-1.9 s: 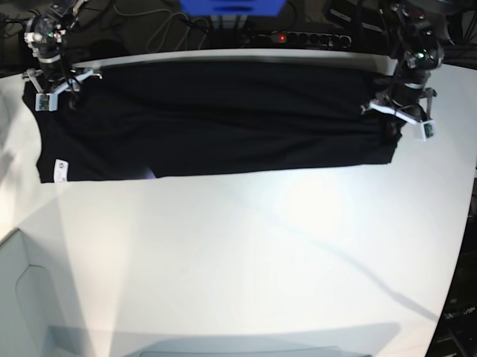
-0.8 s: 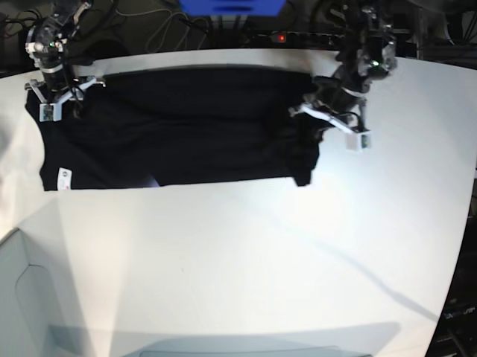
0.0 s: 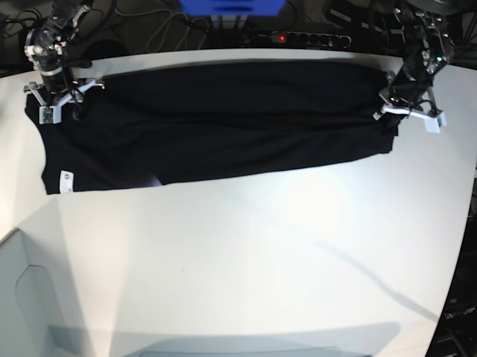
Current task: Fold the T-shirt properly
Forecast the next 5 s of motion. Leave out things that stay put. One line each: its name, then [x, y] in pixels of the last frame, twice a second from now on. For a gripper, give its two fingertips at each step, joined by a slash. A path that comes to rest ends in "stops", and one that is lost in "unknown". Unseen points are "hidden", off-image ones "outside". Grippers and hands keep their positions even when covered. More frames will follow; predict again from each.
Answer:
black T-shirt with sun print: [203, 122] [179, 124] [162, 126] [158, 126] [154, 126] [153, 126] [153, 127] [153, 127] [153, 127] [146, 127] [137, 127]
robot's left gripper: [387, 124]/[385, 125] [271, 124]/[268, 123] [210, 139]/[207, 138] [181, 137]/[178, 135] [173, 143]/[170, 141] [180, 158]/[155, 146] [241, 162]/[215, 153] [145, 119]/[133, 105] [181, 173]/[165, 163] [155, 131]/[142, 121] [148, 147]/[135, 136]
robot's right gripper: [81, 116]/[67, 116] [80, 117]/[67, 117] [80, 117]/[67, 117] [80, 117]/[67, 117] [80, 117]/[67, 117] [80, 117]/[67, 117] [80, 119]/[67, 119] [81, 119]/[67, 120] [79, 120]/[66, 120] [75, 127]/[61, 128] [61, 141]/[41, 141]

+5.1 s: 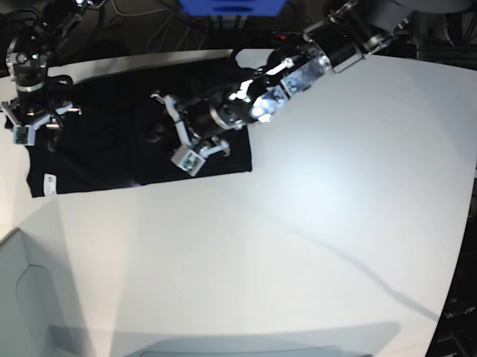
black T-shirt with sun print: [137, 126] [135, 126] [139, 138] [141, 140] [143, 141] [149, 142] [152, 141] [157, 141] [177, 142] [203, 144] [218, 147]
robot's left gripper: [166, 149]/[152, 139] [217, 150]/[202, 145] [226, 169]/[212, 164] [228, 172]/[214, 167] [229, 172]/[215, 167] [229, 172]/[215, 167] [235, 174]/[220, 168] [257, 183]/[241, 178] [310, 164]/[296, 165] [295, 166]/[280, 166] [296, 166]/[281, 166]
robot's right gripper: [55, 146]/[34, 146] [39, 144]/[20, 143] [37, 145]/[19, 144] [35, 155]/[17, 153] [52, 154]/[35, 152] [70, 156]/[59, 157] [55, 152]/[52, 152] [63, 166]/[60, 166] [100, 175]/[96, 176] [182, 175]/[179, 177] [243, 176]/[240, 179]

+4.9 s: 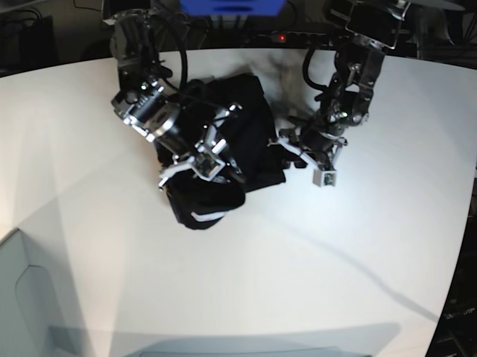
robot's left gripper: [296, 166]/[281, 166] [299, 161]/[284, 161] [349, 157]/[334, 159] [369, 155]/[355, 158] [369, 155]/[355, 159] [370, 156]/[356, 159] [370, 155]/[356, 159] [379, 153]/[365, 157] [379, 154]/[364, 158] [378, 151]/[364, 155] [384, 145]/[370, 149]
robot's right gripper: [240, 178]/[237, 181] [262, 159]/[260, 162] [260, 158]/[258, 161] [270, 137]/[256, 159] [209, 128]/[190, 146] [215, 82]/[195, 99] [220, 71]/[203, 86] [226, 78]/[209, 93] [217, 92]/[215, 93] [220, 119]/[218, 120] [249, 110]/[248, 112]

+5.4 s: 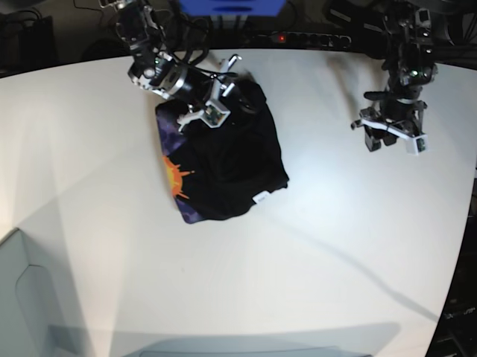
robot's left gripper: [384, 146]/[370, 150] [384, 146]/[370, 150] [383, 146]/[369, 149] [383, 148]/[369, 152] [383, 149]/[369, 152] [383, 146]/[368, 149] [383, 148]/[368, 152] [364, 106]/[344, 115] [310, 104]/[288, 110] [284, 102]/[270, 104] [283, 99]/[268, 101]
robot's right gripper: [252, 110]/[242, 123] [249, 114]/[233, 136] [227, 130]/[209, 150] [260, 99]/[246, 122] [202, 142]/[183, 159] [248, 115]/[233, 135] [255, 110]/[241, 134] [235, 108]/[220, 130] [220, 118]/[203, 139] [190, 125]/[171, 144] [168, 123]/[149, 138]

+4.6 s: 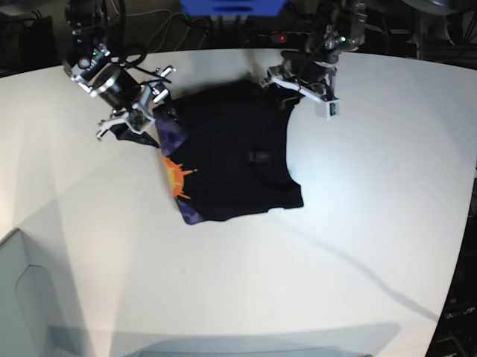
black T-shirt with sun print: [228, 153] [226, 151] [226, 151] [226, 152] [239, 156] [248, 158] [249, 156] [245, 151] [242, 150] stops
robot's left gripper: [285, 103]/[270, 105] [267, 91]/[253, 92] [247, 91]/[232, 90] [242, 94]/[230, 93] [265, 107]/[264, 107] [295, 121]/[293, 121] [299, 119]/[297, 119] [303, 117]/[301, 117] [302, 114]/[301, 114] [315, 124]/[305, 124] [335, 126]/[312, 130]
robot's right gripper: [181, 126]/[162, 143] [168, 123]/[149, 139] [168, 123]/[150, 139] [173, 128]/[154, 143] [181, 138]/[162, 153] [206, 126]/[186, 141] [245, 111]/[227, 129] [208, 105]/[191, 120] [196, 105]/[179, 120] [197, 106]/[179, 121] [193, 116]/[175, 132]

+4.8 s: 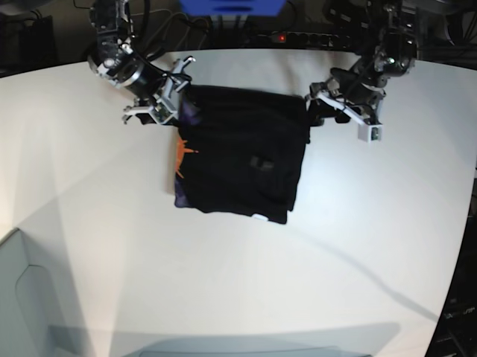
black T-shirt with sun print: [240, 151] [239, 152] [239, 152] [239, 152] [240, 151] [247, 147] [253, 142] [258, 136] stops
robot's left gripper: [334, 122]/[311, 123] [319, 127]/[299, 133] [328, 128]/[309, 135] [311, 123]/[305, 125] [308, 109]/[307, 109] [323, 100]/[322, 101] [322, 86]/[322, 86] [323, 86]/[323, 86] [323, 86]/[323, 86] [325, 83]/[311, 90] [328, 103]/[308, 110]
robot's right gripper: [196, 108]/[178, 123] [194, 118]/[175, 135] [193, 119]/[175, 136] [198, 118]/[179, 136] [198, 117]/[179, 135] [202, 120]/[183, 137] [217, 157]/[197, 174] [246, 168]/[244, 169] [255, 185]/[253, 186] [263, 192]/[262, 193] [236, 192]/[235, 194]

